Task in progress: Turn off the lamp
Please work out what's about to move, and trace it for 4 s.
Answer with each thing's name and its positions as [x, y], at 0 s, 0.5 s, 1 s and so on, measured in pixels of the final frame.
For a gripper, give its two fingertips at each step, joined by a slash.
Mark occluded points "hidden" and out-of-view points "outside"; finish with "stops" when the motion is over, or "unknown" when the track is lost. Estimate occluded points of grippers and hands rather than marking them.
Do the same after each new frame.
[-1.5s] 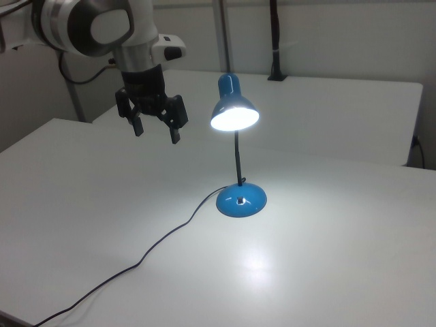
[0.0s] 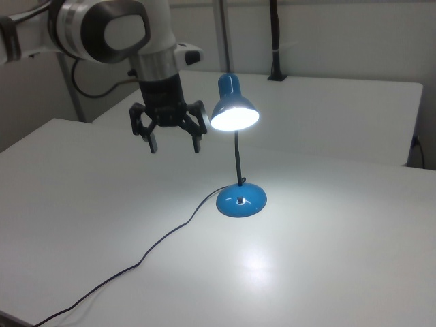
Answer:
gripper: [197, 150]/[158, 151] [238, 185]/[211, 186] [244, 188]/[244, 188] [246, 196]/[245, 196] [244, 200]/[243, 200] [242, 210]/[241, 210] [225, 225]/[217, 224] [199, 176]/[163, 171] [159, 136]/[128, 129]

